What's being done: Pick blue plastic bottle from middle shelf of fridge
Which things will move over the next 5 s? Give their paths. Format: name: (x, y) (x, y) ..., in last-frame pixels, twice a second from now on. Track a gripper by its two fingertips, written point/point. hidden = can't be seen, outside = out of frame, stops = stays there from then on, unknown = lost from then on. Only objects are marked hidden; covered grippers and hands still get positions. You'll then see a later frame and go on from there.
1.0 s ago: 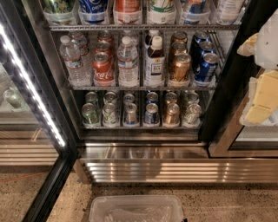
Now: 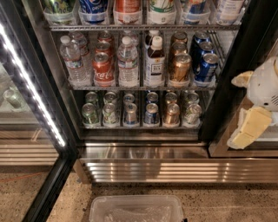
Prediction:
tea bottle with white cap: (155, 63) (155, 63) (155, 63) (155, 63) (155, 63) (149, 62) (148, 63) (149, 63) (155, 63) stops
tea bottle with white cap: (152, 52) (152, 52) (152, 52) (152, 52) (152, 52) (153, 52) (153, 52) (153, 51) (151, 50) (147, 51) (143, 52)
robot gripper with yellow fingers: (232, 82)/(229, 145) (200, 91)/(191, 138) (196, 94)/(186, 137) (188, 88)/(178, 131) (166, 72)/(159, 116) (157, 64)/(148, 109) (158, 64)/(148, 109) (158, 58)/(147, 100) (160, 47)/(146, 89) (156, 45)/(143, 84) (151, 48)/(142, 73)

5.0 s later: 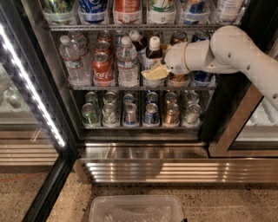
clear water bottle: (124, 50) (119, 50) (119, 50) (120, 52) (118, 53) stops
robot gripper with yellow fingers: (151, 48)/(142, 73) (148, 52)/(142, 71) (148, 52)/(142, 70) (148, 49)/(142, 69) (148, 50)/(141, 69) (147, 49)/(141, 68) (147, 49)/(141, 68) (149, 49)/(142, 67) (149, 49)/(142, 68) (149, 48)/(142, 67) (151, 49)/(144, 69)

